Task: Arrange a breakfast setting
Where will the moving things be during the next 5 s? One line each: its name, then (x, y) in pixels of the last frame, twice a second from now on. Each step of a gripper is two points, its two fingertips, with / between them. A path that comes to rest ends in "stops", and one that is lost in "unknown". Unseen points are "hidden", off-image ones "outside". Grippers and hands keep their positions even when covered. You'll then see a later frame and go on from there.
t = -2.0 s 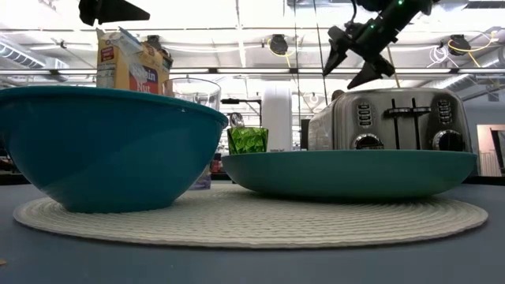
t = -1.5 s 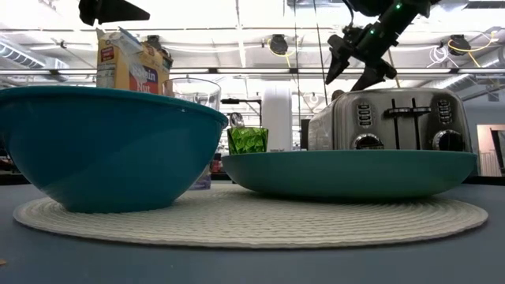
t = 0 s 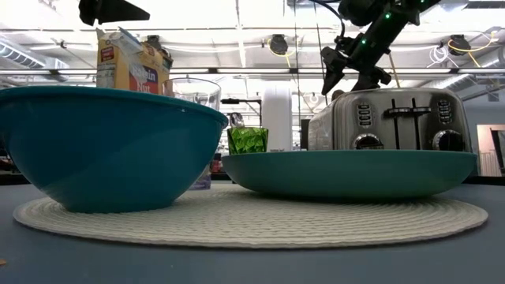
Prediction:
raisin bagel half: (342, 110) (342, 110) (342, 110) hidden hidden hidden hidden (339, 63) (334, 54) (329, 44) (325, 43)
robot's right gripper: (324, 89)/(346, 95) (328, 90)/(343, 95) (331, 91)/(340, 94) (332, 91)/(338, 93) (331, 89)/(336, 91) (334, 75)/(339, 77) (342, 55)/(347, 58) (340, 41)/(344, 46) (326, 20)/(328, 27) (320, 7)/(321, 17) (314, 16)/(316, 27)

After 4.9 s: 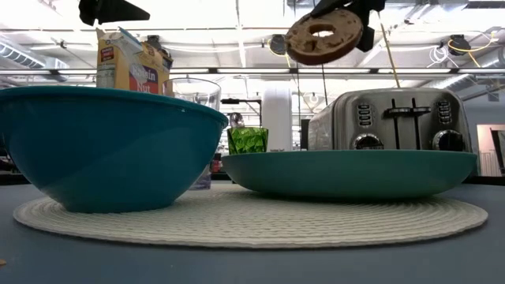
raisin bagel half: (324, 36) (328, 71) (333, 108) (341, 137) (344, 142) (341, 147) (337, 147) hidden hidden hidden hidden
robot's right gripper: (316, 12)/(317, 22) (312, 40)/(314, 50) (313, 74)/(316, 83) (317, 102)/(319, 110) (326, 115)/(328, 122) (317, 119)/(319, 124) (312, 114)/(317, 123) (311, 111)/(319, 126) (310, 107)/(318, 124) (310, 97)/(317, 116) (310, 92)/(320, 120)

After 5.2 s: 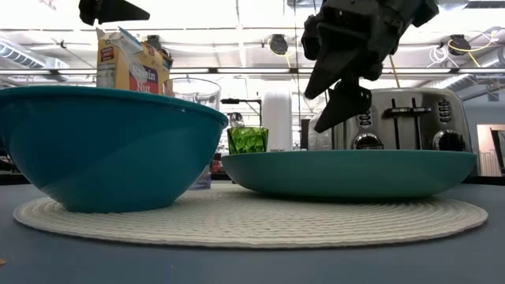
robot's right gripper: (315, 86)/(323, 120) outside/(401, 35) outside outside outside outside outside outside outside outside outside

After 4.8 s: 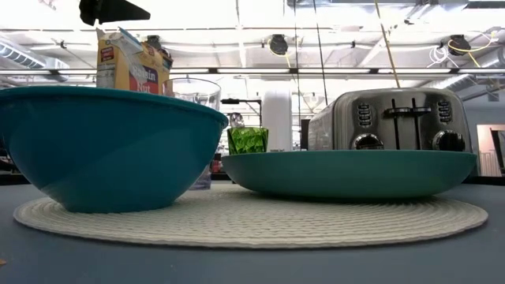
dark brown muffin: hidden hidden (470, 2) hidden hidden hidden (260, 81) (251, 114) (246, 136) (256, 151) (261, 157)
robot's left gripper: (151, 17)/outside (151, 17)/outside (151, 16)/outside (154, 4)/outside stops
robot's right gripper: outside outside outside outside outside (277, 23)/(285, 47) (255, 78)/(264, 95) (246, 121)/(258, 134) (242, 135)/(254, 147) (254, 153)/(266, 161) (255, 159)/(267, 167)

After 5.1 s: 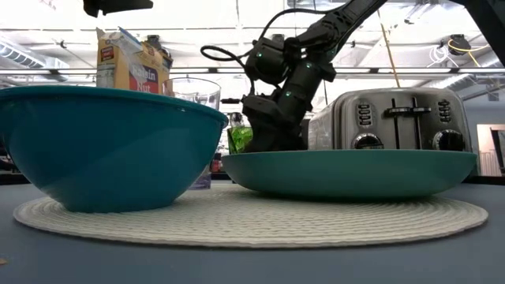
robot's right gripper: (258, 160)/(270, 168) (258, 160)/(270, 168) (257, 160)/(271, 168) (257, 160)/(271, 168) (255, 159)/(272, 169) (257, 153)/(274, 164) (260, 119)/(276, 135) (251, 64)/(263, 84) (242, 80)/(256, 97) (245, 108)/(260, 120) (241, 108)/(256, 119)

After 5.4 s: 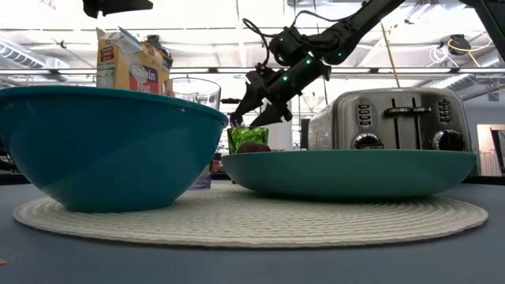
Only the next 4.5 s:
metal spoon: (245, 144) (245, 144) (245, 144) (245, 144) (245, 144) (244, 144) (243, 143) (242, 142) (242, 141) (243, 132)
robot's right gripper: (240, 110)/(254, 121) (239, 125)/(253, 135) (237, 124)/(251, 133) (233, 119)/(245, 129) (235, 121)/(243, 128) (236, 122)/(242, 127) (238, 123)/(241, 126) (239, 124)/(240, 125) (239, 123)/(239, 124) (240, 119)/(240, 120)

